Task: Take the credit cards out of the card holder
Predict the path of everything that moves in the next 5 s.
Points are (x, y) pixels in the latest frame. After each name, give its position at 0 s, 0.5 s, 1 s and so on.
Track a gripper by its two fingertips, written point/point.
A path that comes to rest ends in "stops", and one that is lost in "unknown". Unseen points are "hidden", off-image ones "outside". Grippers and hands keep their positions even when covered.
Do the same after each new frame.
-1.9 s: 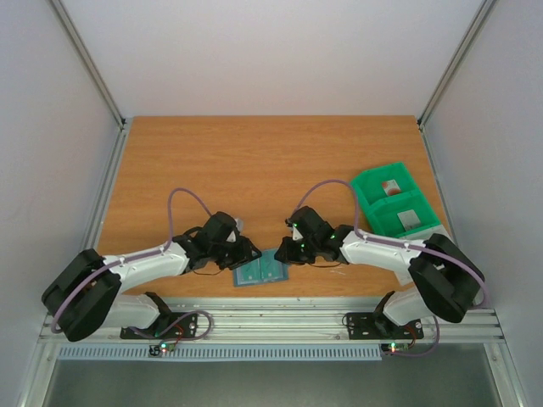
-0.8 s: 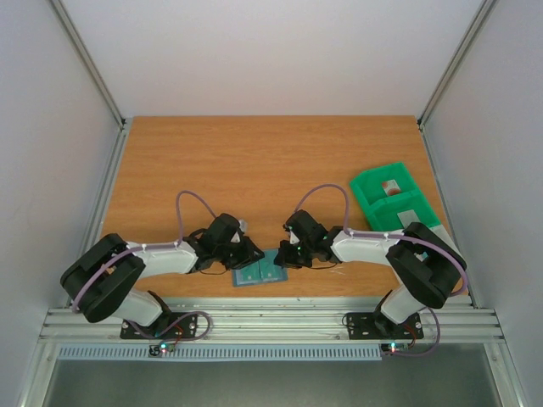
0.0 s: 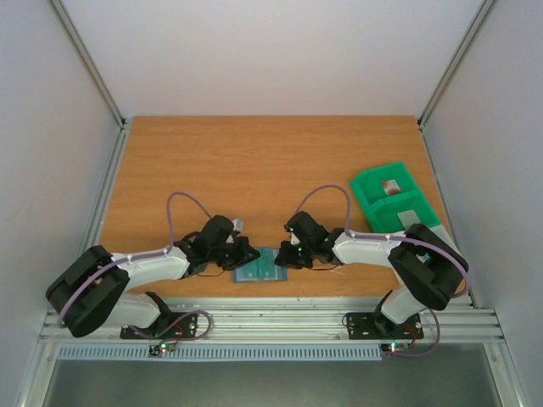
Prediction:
teal credit card: (266, 264) (261, 263) (260, 263) (269, 273) (274, 280) (275, 280) (281, 259) (331, 224) hidden hidden (427, 250)
robot's left gripper: (260, 256)/(260, 256) (255, 255)/(255, 255) (255, 254)/(255, 254) (264, 264)/(264, 264) (269, 268)/(269, 268) (269, 267)/(269, 267) (249, 250)/(266, 255) (235, 244)/(258, 250) (230, 243)/(254, 251) stops
robot's right gripper: (276, 262)/(277, 262) (279, 263)/(280, 262) (285, 250)/(288, 248) (279, 258)/(283, 249) (278, 268)/(281, 259) (276, 268)/(276, 268) (283, 249)/(283, 249) (336, 213)/(336, 213) (385, 212)/(385, 212) (428, 222)/(428, 222) (443, 236)/(443, 236)

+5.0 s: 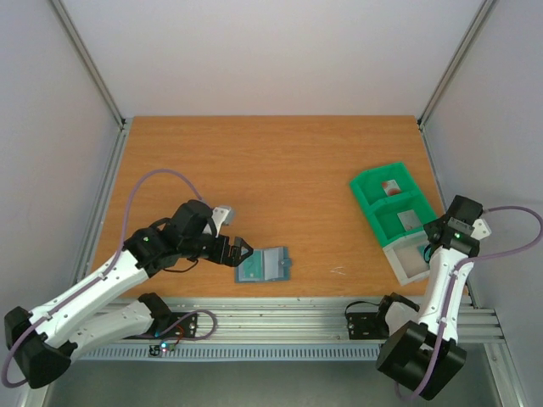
robot's left gripper: (227, 245)/(252, 254) (226, 243)/(250, 253) (225, 243)/(250, 252) (225, 243)/(249, 253) (224, 243)/(249, 252) (219, 246)/(246, 252) (231, 263)/(250, 263) (242, 262)/(251, 260) (246, 266)/(248, 266) stops
robot's right gripper: (443, 236)/(443, 236) (434, 235)/(434, 235) (430, 236)/(432, 237) (430, 242)/(434, 246) (435, 242)/(442, 249) (434, 226)/(445, 238) (381, 203)/(394, 210) (321, 233)/(332, 233) (275, 250)/(284, 248) (263, 258)/(268, 256) (260, 259)/(264, 258)

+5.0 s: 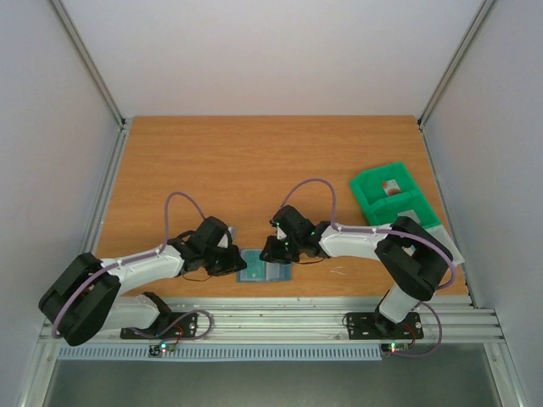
robot's right gripper: (260, 259)/(264, 258) (263, 261)/(266, 260) (268, 261)/(270, 260) (264, 263)/(268, 262) (270, 261)/(273, 260) (267, 261)/(270, 259) (268, 263)/(271, 261) (273, 261)/(275, 260) (267, 263)/(271, 262) (268, 262)/(268, 262) (273, 259)/(274, 259)

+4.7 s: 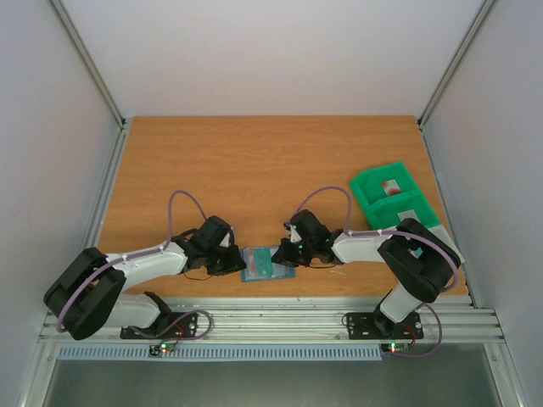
teal credit card: (263, 262) (264, 262) (264, 262) (264, 262) (267, 261) (274, 257) (271, 247) (268, 239) (270, 245) (272, 260) (272, 273)
robot's left gripper: (243, 267)/(245, 267) (240, 265)/(246, 264) (252, 260)/(254, 259) (253, 261)/(255, 260) (253, 261)/(255, 260) (247, 259)/(257, 256) (250, 249)/(261, 244) (259, 241)/(261, 239) (262, 242)/(262, 242) (264, 263)/(264, 263) (263, 269)/(263, 269)
robot's right gripper: (272, 260)/(272, 260) (271, 259)/(274, 258) (269, 259)/(272, 258) (269, 259)/(270, 259) (275, 257)/(275, 257) (281, 252)/(281, 252) (281, 241)/(281, 241) (276, 237)/(276, 237) (279, 234)/(283, 231) (283, 249)/(287, 243) (277, 262)/(279, 256)

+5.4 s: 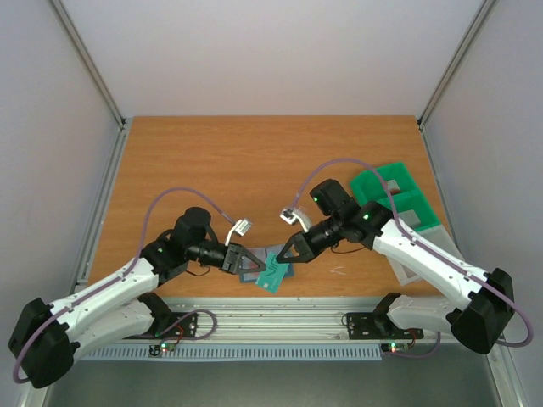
teal credit card: (272, 273) (296, 247) (321, 219) (354, 200) hidden hidden (423, 248) (423, 249) stops
robot's left gripper: (264, 269)/(264, 270) (248, 252)/(264, 255) (220, 237)/(245, 242) (210, 238)/(238, 244) (211, 239)/(239, 245) (210, 242)/(238, 247) (212, 244)/(239, 248) stops
robot's right gripper: (278, 261)/(278, 261) (282, 248)/(282, 248) (313, 212)/(313, 212) (368, 196)/(368, 196) (416, 211)/(416, 211) (438, 227)/(438, 227) (441, 227)/(441, 227) (443, 231)/(443, 231) (436, 238)/(436, 238) (431, 239)/(431, 239) (428, 241)/(429, 242)

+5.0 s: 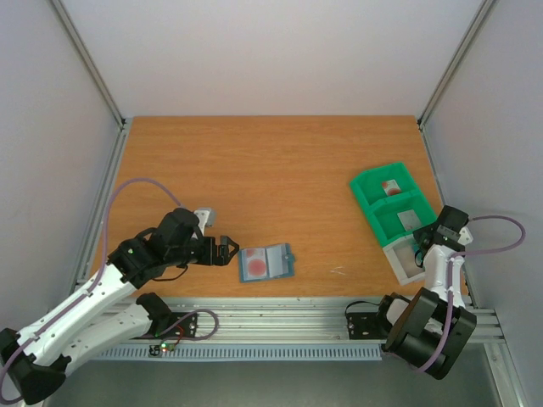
robot's left gripper: (211, 246)/(238, 250) (211, 246)/(238, 250) (209, 246)/(237, 250) (212, 254)/(239, 254) (230, 256)/(249, 253) (240, 260)/(255, 256) (243, 261)/(255, 257) (245, 256)/(257, 252) (243, 258)/(254, 253) (242, 265)/(254, 260) (243, 264)/(253, 259)
robot's right gripper: (427, 241)/(429, 243) (429, 242)/(434, 247) (437, 241)/(443, 247) (416, 216)/(423, 223) (352, 214)/(361, 216) (297, 247)/(305, 245) (274, 257)/(281, 255) (266, 261)/(272, 258) (265, 265)/(269, 263) stops

